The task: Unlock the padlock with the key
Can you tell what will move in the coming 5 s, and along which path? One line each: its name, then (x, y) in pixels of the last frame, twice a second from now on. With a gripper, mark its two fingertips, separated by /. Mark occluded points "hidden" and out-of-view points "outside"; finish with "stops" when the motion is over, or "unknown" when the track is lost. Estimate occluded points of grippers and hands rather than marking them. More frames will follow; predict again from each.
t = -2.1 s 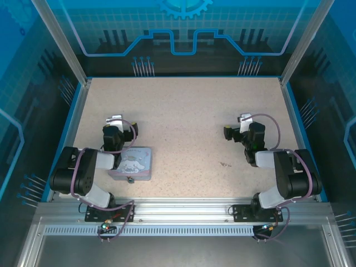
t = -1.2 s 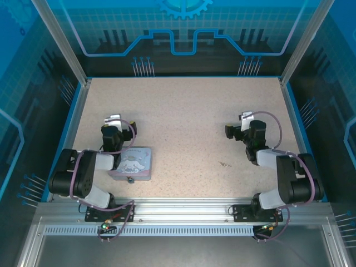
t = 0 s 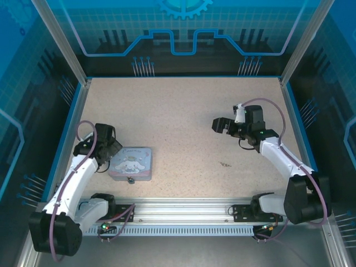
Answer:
blue and pink cartoon tin box: (131, 164) (140, 161) (153, 158) (171, 150) (171, 150) (171, 149) (172, 146) (179, 146) (186, 145) (187, 142) (187, 138)
small metal padlock: (131, 180) (139, 178) (151, 174) (168, 165) (168, 165) hidden (171, 162) (178, 161) (185, 161) (187, 157) (187, 153)
robot's left gripper: (97, 162)/(113, 147) (112, 164)/(130, 152) (140, 155)/(157, 144) (155, 136)/(173, 127) (138, 133)/(155, 123) (138, 136)/(156, 127) (142, 145)/(158, 136) (159, 150)/(175, 141) (166, 147)/(181, 137) (169, 145)/(183, 135) (168, 141)/(182, 131)
robot's right gripper: (214, 124)/(228, 127) (205, 130)/(219, 134) (200, 137)/(214, 139) (194, 146)/(209, 147) (176, 176)/(192, 173) (168, 167)/(185, 167) (175, 147)/(191, 152) (186, 142)/(201, 148) (197, 142)/(205, 146) (200, 140)/(206, 143) (198, 136)/(206, 141)

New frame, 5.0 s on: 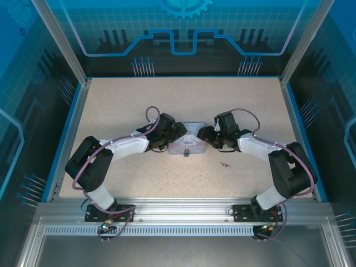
robot's left gripper: (168, 141)/(182, 131) (165, 138)/(180, 128) (156, 133)/(170, 123) (154, 149)/(169, 139) (165, 153)/(178, 143) (168, 149)/(180, 137) (164, 145)/(175, 132) (160, 145)/(172, 133) stops
robot's right gripper: (198, 136)/(206, 140) (199, 133)/(213, 142) (212, 135)/(228, 141) (206, 150)/(220, 154) (195, 149)/(209, 152) (192, 143)/(204, 147) (198, 140)/(211, 145) (211, 153)/(224, 158) (214, 160)/(226, 164) (210, 163)/(223, 166) (213, 160)/(225, 163)

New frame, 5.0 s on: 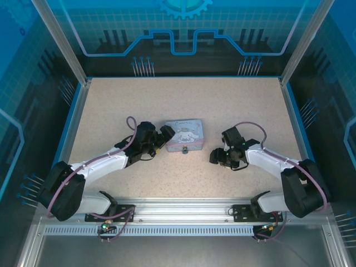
small keys on a ring: (225, 165) hidden hidden hidden hidden hidden hidden (205, 161) hidden hidden hidden
robot's right gripper: (213, 160)/(225, 163) (214, 162)/(222, 164) (213, 166)/(221, 167) (215, 167)/(220, 167) (217, 167)/(219, 167) (217, 167)/(217, 167) (215, 165)/(215, 165) (208, 162)/(208, 162) (201, 155)/(201, 155) (203, 161)/(212, 162) (208, 166)/(217, 166)

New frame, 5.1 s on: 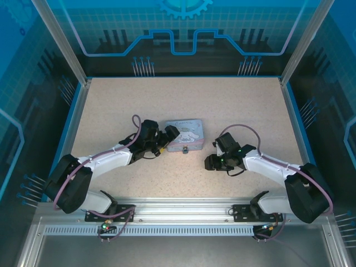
robot's right gripper: (207, 166)/(216, 166) (206, 167)/(215, 167) (203, 162)/(211, 162) (198, 161)/(206, 160) (202, 164)/(211, 163) (204, 164)/(211, 164) (202, 165)/(207, 165) (204, 164)/(205, 164) stops

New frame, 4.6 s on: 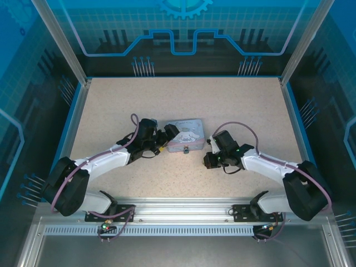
small keys on a ring: (205, 164) (206, 159) (206, 145) (201, 129) (195, 123) (194, 122) (194, 122) (195, 120) (196, 119) (200, 122) (200, 123)
robot's left gripper: (166, 144)/(178, 133) (170, 145)/(180, 134) (174, 139)/(181, 127) (182, 134)/(186, 126) (189, 130)/(191, 124) (192, 127)/(193, 123) (192, 125)/(193, 123) (193, 124)/(193, 124) (194, 121)/(194, 121) (196, 125)/(196, 125) (198, 126)/(198, 126)
robot's right gripper: (205, 162)/(205, 162) (206, 158)/(206, 158) (208, 142)/(208, 143) (203, 128)/(203, 128) (197, 121)/(197, 121) (196, 120)/(196, 121) (196, 120)/(196, 120) (196, 117)/(199, 125) (211, 110)/(216, 117) (203, 112)/(207, 115) (201, 117)/(204, 119)

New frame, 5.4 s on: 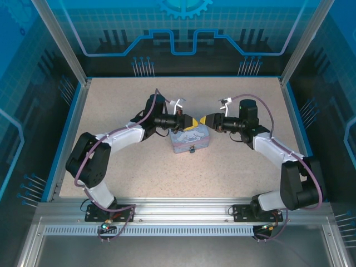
small keys on a ring: (200, 123) (200, 124) (199, 127) (198, 127) (197, 125) (196, 125) (195, 124) (195, 124) (195, 123) (190, 119) (184, 113)
robot's left gripper: (197, 125)/(197, 125) (198, 124)/(198, 124) (189, 122)/(192, 115) (186, 120)/(188, 110) (190, 126)/(193, 116) (194, 126)/(196, 119) (195, 123)/(196, 120) (195, 122)/(195, 121) (195, 120)/(195, 120) (189, 111)/(189, 111) (181, 104)/(181, 104)
robot's right gripper: (201, 120)/(203, 122) (202, 123)/(202, 123) (203, 127)/(204, 127) (200, 127)/(201, 127) (200, 124)/(201, 124) (198, 124)/(198, 124) (198, 124)/(198, 124) (197, 124)/(197, 124) (208, 120)/(218, 117) (208, 120)/(214, 124) (200, 108)/(202, 113)

